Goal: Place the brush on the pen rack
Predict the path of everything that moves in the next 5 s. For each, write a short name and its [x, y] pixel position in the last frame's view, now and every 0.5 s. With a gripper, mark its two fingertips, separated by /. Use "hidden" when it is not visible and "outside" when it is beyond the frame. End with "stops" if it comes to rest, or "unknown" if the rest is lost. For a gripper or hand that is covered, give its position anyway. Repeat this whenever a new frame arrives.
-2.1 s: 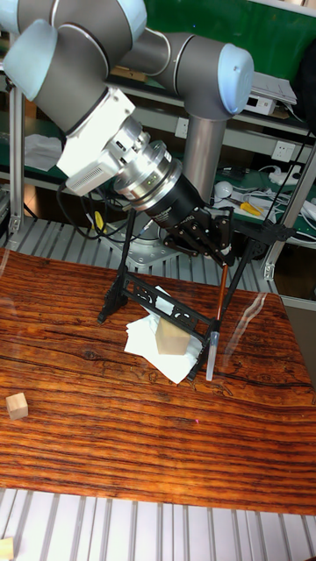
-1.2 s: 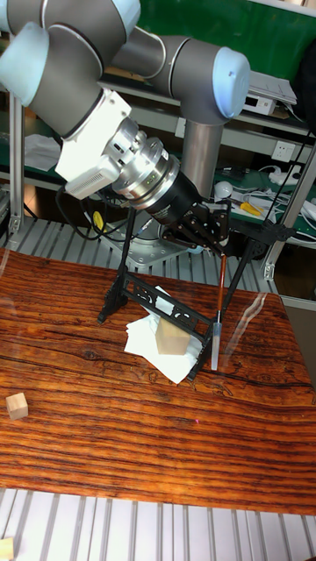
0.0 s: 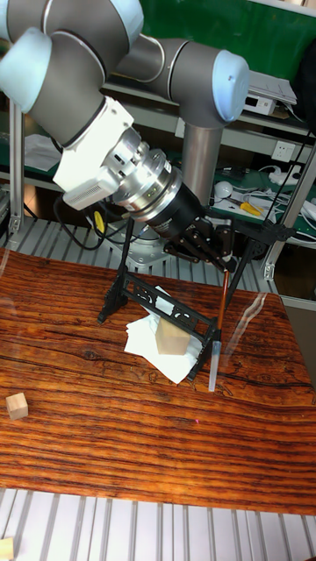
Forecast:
brown calligraphy brush with clear cap: [221, 320] [220, 322] [222, 316] [223, 314] [219, 321] [215, 328] [188, 349] [154, 374] [126, 396] [117, 402] [108, 408]
black two-finger gripper: [226, 271]/[233, 268] [226, 274]/[233, 270] [227, 268]/[234, 265] [227, 265]/[234, 262] [224, 273]/[231, 270] [220, 280]/[227, 278] [189, 303]/[196, 300] [150, 331]/[158, 328] [117, 355]/[125, 353] [109, 364]/[117, 362] [100, 373]/[108, 372]

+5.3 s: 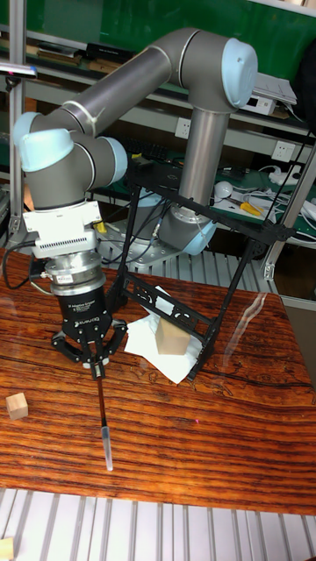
brown calligraphy brush with clear cap: [103, 412] [95, 429] [89, 442] stops
black two-finger gripper: [95, 379]/[103, 378] [96, 380]/[106, 378] [97, 381]/[108, 379] [93, 372]/[101, 370] [90, 363]/[95, 362] [88, 357]/[92, 356] [94, 354]/[98, 353] [96, 352]/[100, 351] [87, 356]/[91, 356] [79, 359]/[83, 359] [75, 357]/[79, 357]

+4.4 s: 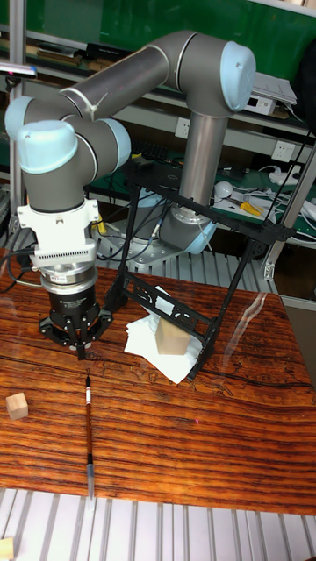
black two-finger gripper: [80, 359]/[84, 359] [76, 358]/[80, 357] [72, 357]/[76, 357] [70, 358]/[73, 358] [72, 358]/[76, 358] [76, 359]/[80, 359] [84, 362]/[88, 361] [83, 366]/[87, 365] [81, 370]/[86, 369] [81, 374]/[87, 373] [81, 378]/[88, 377]

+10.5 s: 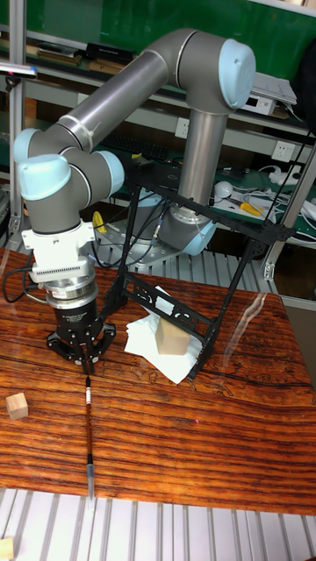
brown calligraphy brush with clear cap: [89, 442] [89, 442] [89, 442] [89, 442] [85, 439] [80, 437] [76, 434] [72, 431] [69, 428] [69, 425] [72, 422]
black two-finger gripper: [85, 374]/[92, 373] [85, 375]/[92, 374] [85, 376]/[92, 375] [85, 377]/[91, 376] [86, 378]/[90, 377] [85, 376]/[89, 375] [83, 370]/[87, 370] [81, 365]/[85, 364] [79, 358]/[83, 358] [78, 351]/[82, 351] [85, 345]/[89, 345]

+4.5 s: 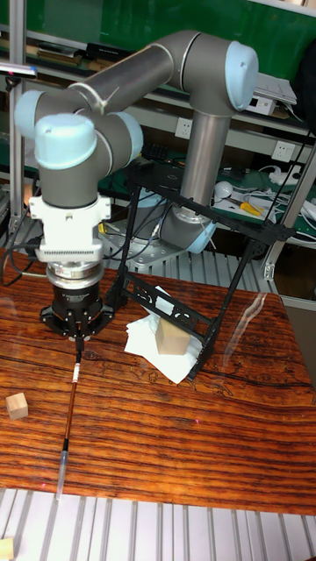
brown calligraphy brush with clear cap: [69, 425] [72, 422] [75, 419] [79, 412] [83, 405] [83, 401] [83, 399] [83, 400] [85, 403] [87, 406] [91, 400]
black two-finger gripper: [78, 351]/[82, 351] [85, 345]/[89, 345] [92, 339]/[95, 339] [98, 333]/[102, 334] [104, 327]/[108, 328] [104, 324]/[108, 324] [103, 322]/[107, 323] [103, 324]/[107, 324] [108, 327]/[112, 327] [115, 331]/[119, 331] [119, 324]/[123, 324]

